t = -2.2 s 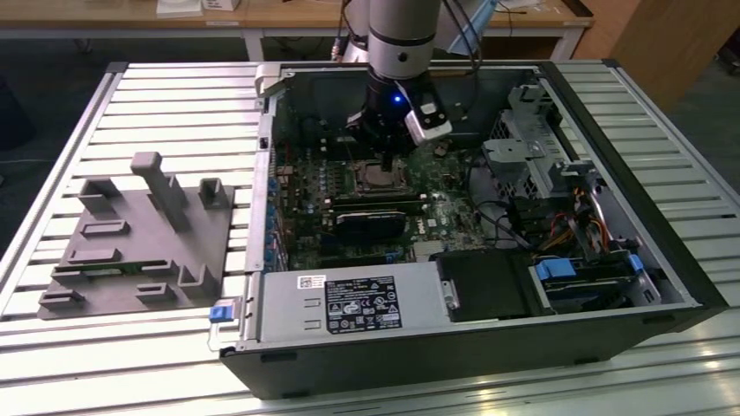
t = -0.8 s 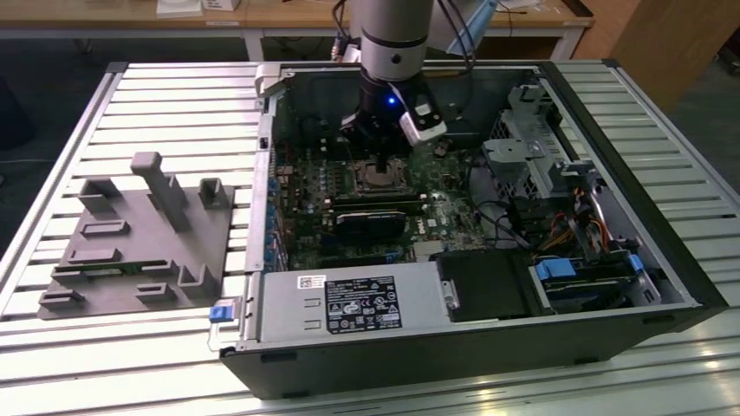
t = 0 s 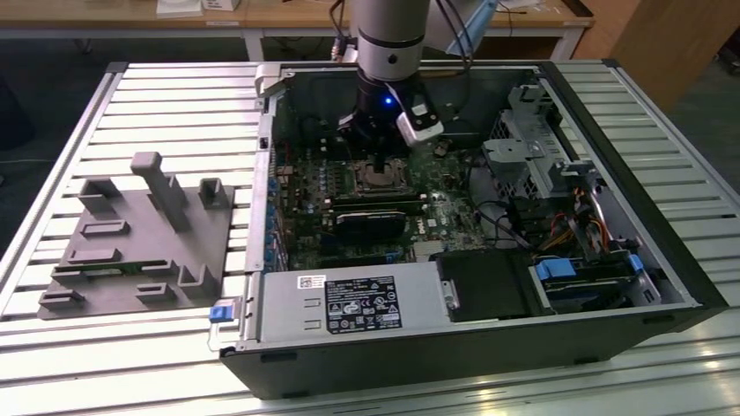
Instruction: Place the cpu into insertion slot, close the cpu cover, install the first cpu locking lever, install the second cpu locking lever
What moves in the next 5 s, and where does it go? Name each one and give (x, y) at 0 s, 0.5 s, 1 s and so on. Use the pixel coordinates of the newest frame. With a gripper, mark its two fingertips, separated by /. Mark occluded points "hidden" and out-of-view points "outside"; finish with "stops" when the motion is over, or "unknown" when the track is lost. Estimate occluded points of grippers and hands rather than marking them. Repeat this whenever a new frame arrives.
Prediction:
gripper: (379, 176)/(379, 176) (374, 177)/(374, 177) (372, 177)/(371, 177) (372, 174)/(371, 174) (372, 171)/(372, 171) (372, 167)/(372, 167) (373, 164)/(372, 164) (370, 165)/(370, 165) (363, 165)/(362, 165) (354, 165)/(354, 165) (347, 166)/(347, 166)

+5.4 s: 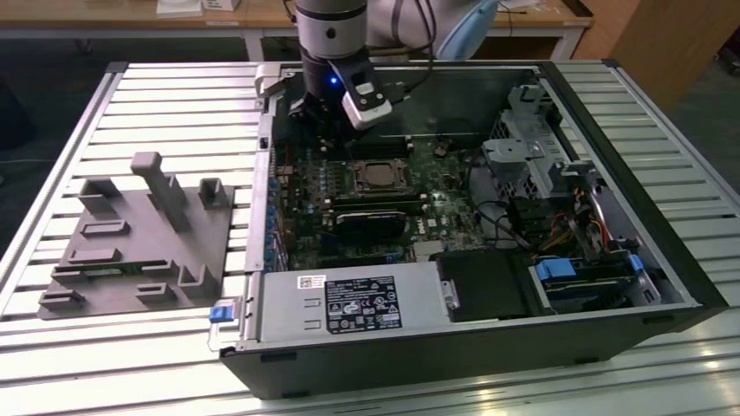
first metal cpu locking lever: (343, 150) (345, 149) (347, 148) (347, 148) (348, 148) (351, 147) (353, 147) (355, 146) (363, 148) (373, 153) (373, 153)
gripper: (342, 166)/(342, 166) (339, 160)/(339, 160) (337, 155)/(336, 155) (335, 149)/(335, 149) (335, 143)/(334, 143) (334, 142)/(334, 142) (337, 142)/(337, 142) (346, 142)/(345, 142) (357, 142)/(357, 142) (366, 143)/(366, 143) (372, 145)/(372, 145)

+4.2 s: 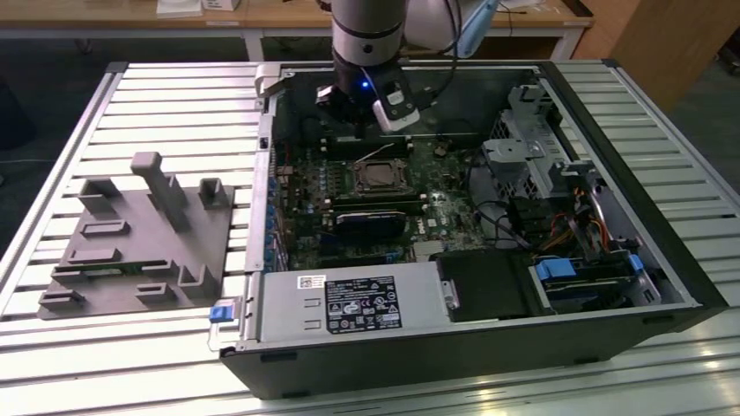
gripper: (361, 143)/(361, 143) (369, 144)/(368, 144) (374, 146)/(373, 146) (374, 147)/(374, 147) (376, 149)/(376, 149) (378, 148)/(378, 148) stops

